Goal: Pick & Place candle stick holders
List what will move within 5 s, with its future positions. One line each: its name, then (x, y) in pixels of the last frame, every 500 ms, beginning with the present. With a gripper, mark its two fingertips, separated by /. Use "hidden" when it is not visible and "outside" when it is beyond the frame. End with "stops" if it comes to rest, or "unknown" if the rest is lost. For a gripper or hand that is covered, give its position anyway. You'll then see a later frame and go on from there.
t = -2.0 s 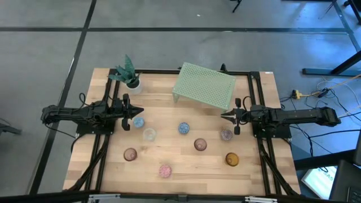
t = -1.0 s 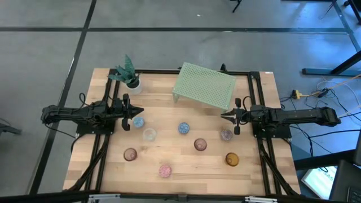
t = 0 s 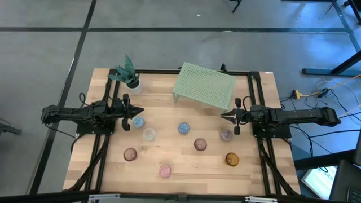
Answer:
robot's left gripper: (144, 110)/(144, 110) (144, 109)/(144, 109) (144, 108)/(144, 108) (140, 101)/(140, 101) (136, 104)/(136, 104) (137, 102)/(137, 102) (145, 106)/(145, 106) (156, 112)/(156, 112) (156, 111)/(156, 111) (158, 109)/(158, 111) (158, 106)/(158, 109)
robot's right gripper: (221, 117)/(221, 115) (221, 117)/(221, 115) (221, 117)/(221, 115) (221, 117)/(221, 115) (221, 117)/(221, 115) (221, 113)/(221, 111) (227, 105)/(227, 103) (232, 110)/(232, 108) (224, 114)/(223, 107) (214, 126)/(212, 119) (207, 136)/(205, 131)

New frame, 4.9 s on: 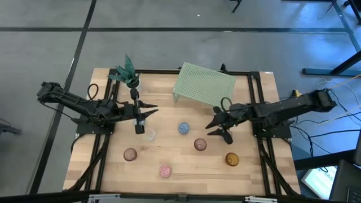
mauve glass candle holder: (200, 144) (200, 144) (201, 144) (202, 145) (204, 145) (205, 139) (206, 124) (209, 107) (215, 92) (220, 83) (220, 83)
robot's right gripper: (207, 134)/(206, 129) (203, 140)/(202, 134) (203, 141)/(201, 136) (202, 141)/(202, 138) (203, 141)/(203, 140) (204, 135)/(204, 134) (204, 120)/(204, 118) (208, 101)/(208, 100) (217, 87)/(217, 86) (222, 80)/(222, 79) (222, 80)/(222, 79)

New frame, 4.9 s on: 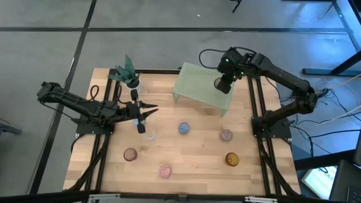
mauve glass candle holder: (220, 83) (221, 83) (222, 81) (224, 79) (226, 77) (229, 74) stops
robot's right gripper: (221, 80)/(222, 79) (222, 80)/(222, 80) (222, 80)/(223, 79) (223, 79)/(224, 78) (228, 73)/(228, 73) (230, 71)/(231, 71) (229, 73)/(229, 72) (229, 73)/(230, 72) stops

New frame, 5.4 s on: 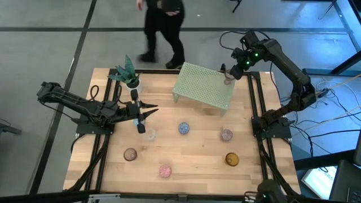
amber glass candle holder: (232, 159) (232, 159) (232, 159) (232, 159) (232, 159) (232, 159) (232, 159) (232, 159) (231, 160) (230, 162) (223, 154)
robot's right gripper: (230, 74)/(233, 71) (234, 70)/(236, 67) (231, 85)/(231, 80) (222, 113)/(221, 108) (222, 138)/(220, 132) (232, 152)/(230, 147) (233, 156)/(232, 151) (232, 156)/(231, 150) (232, 157)/(231, 151) (228, 158)/(228, 157) (218, 150)/(218, 149)

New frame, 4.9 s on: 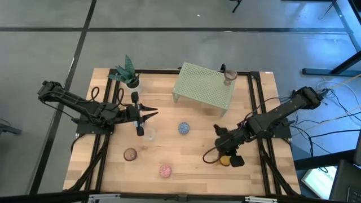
amber glass candle holder: (225, 160) (215, 128) (211, 104) (211, 85) (211, 70) (211, 73) (213, 71) (212, 71) (212, 72) stops
robot's right gripper: (220, 155)/(219, 155) (212, 125)/(212, 124) (211, 92)/(211, 91) (208, 79)/(208, 78) (211, 68)/(211, 68) (212, 72)/(212, 71) stops

